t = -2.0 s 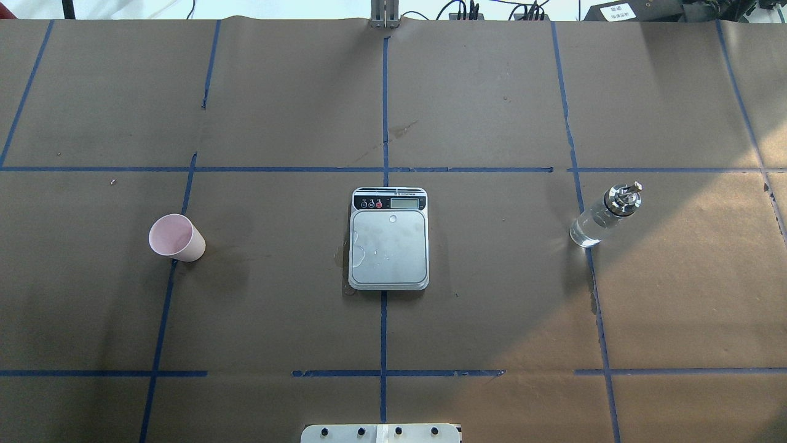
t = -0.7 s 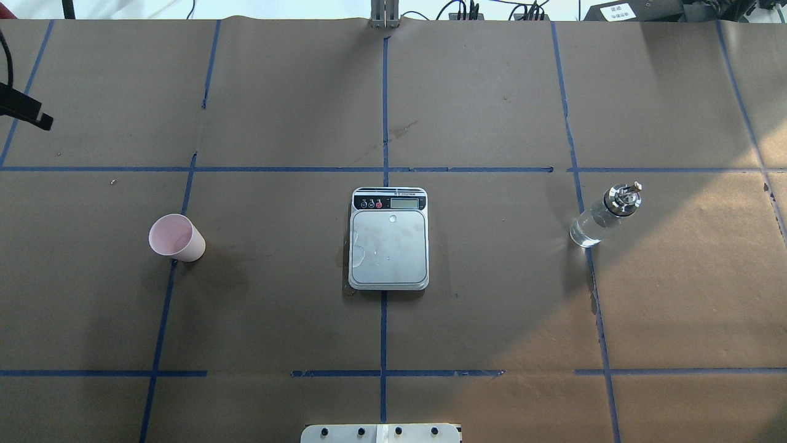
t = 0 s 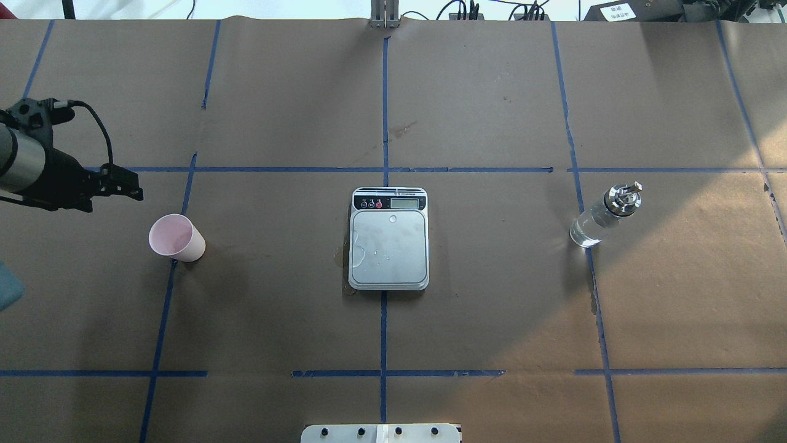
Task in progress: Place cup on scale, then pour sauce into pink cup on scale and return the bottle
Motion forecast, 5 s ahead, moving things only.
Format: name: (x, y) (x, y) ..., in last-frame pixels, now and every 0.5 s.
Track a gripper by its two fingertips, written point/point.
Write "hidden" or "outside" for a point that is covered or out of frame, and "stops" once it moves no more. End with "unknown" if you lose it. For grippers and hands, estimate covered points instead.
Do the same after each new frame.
pink cup: (177, 237) (177, 237) (177, 237) (177, 237) (190, 226) (245, 194) (355, 216) (386, 226) stops
robot's left gripper: (88, 206)/(136, 196) (103, 229)/(151, 219) (119, 241)/(165, 234) (139, 243)/(162, 239) (154, 224)/(156, 224) (241, 196)/(243, 195) (351, 224)/(352, 223) (367, 229)/(369, 228) (357, 234)/(380, 221) (318, 215)/(371, 194) (250, 152)/(307, 134)
robot's right gripper: outside outside outside outside outside outside outside outside outside outside (751, 185)/outside

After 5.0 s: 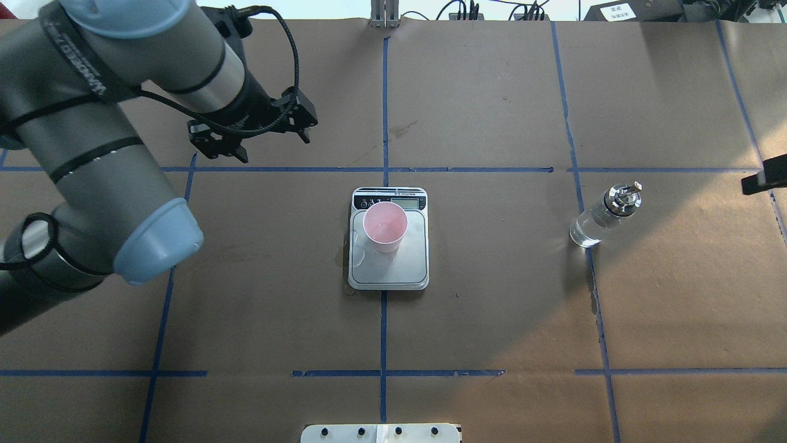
clear glass bottle with metal spout: (604, 217) (604, 217) (604, 217) (604, 217) (604, 217) (604, 217) (604, 217) (598, 209) (589, 199) (580, 189) (537, 169)
robot's left gripper: (250, 152)/(307, 134) (163, 107)/(224, 98) (82, 84)/(145, 85) (46, 93)/(110, 100) (44, 95)/(107, 102) (43, 96)/(107, 103) (44, 95)/(107, 102) (44, 94)/(108, 101) (48, 93)/(111, 99) (37, 90)/(101, 98) outside/(8, 87)
robot's right gripper: (751, 185)/outside (651, 230)/(708, 236) (596, 236)/(651, 240) (586, 234)/(638, 233) (585, 237)/(635, 234) (577, 233)/(626, 229) (579, 220)/(628, 216) (572, 211)/(619, 208) (572, 201)/(606, 196) (555, 186)/(590, 175) (521, 171)/(555, 153)

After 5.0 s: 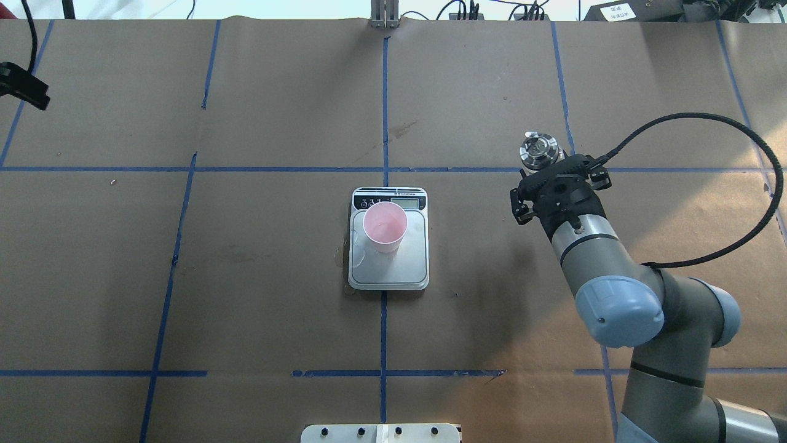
clear glass bottle with metal spout: (537, 169) (514, 172) (488, 188) (486, 182) (482, 173) (478, 169) (475, 177) (470, 190) (486, 193) (515, 186) (580, 191)
robot's left gripper: outside/(8, 87) outside outside outside outside outside outside outside outside outside outside
robot's right gripper: (521, 171)/(555, 153) (493, 184)/(515, 160) (486, 183)/(494, 159) (489, 179)/(487, 156) (489, 167)/(478, 145) (484, 163)/(473, 140) (480, 173)/(481, 150) (467, 187)/(483, 164) (478, 192)/(508, 173) (509, 181)/(543, 174) (560, 185)/(592, 188)

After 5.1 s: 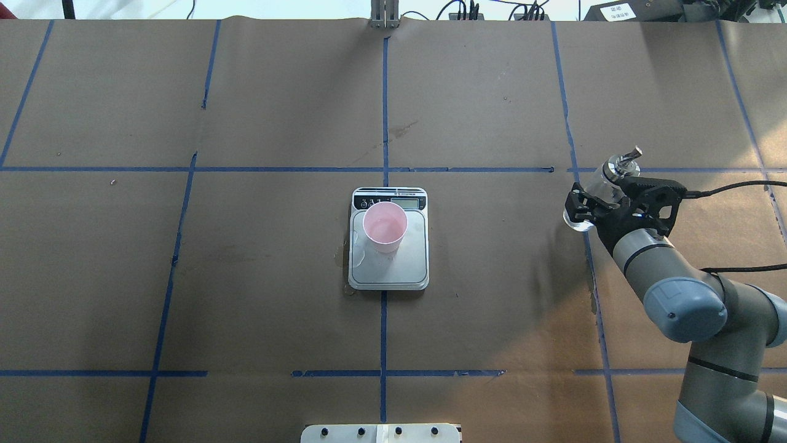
robot's right gripper: (571, 188)/(603, 191) (592, 188)/(625, 191) (588, 187)/(620, 190) (582, 192)/(614, 194) (573, 197)/(617, 200) (573, 217)/(619, 219) (595, 263)/(648, 261) (670, 246)/(729, 235) outside outside outside

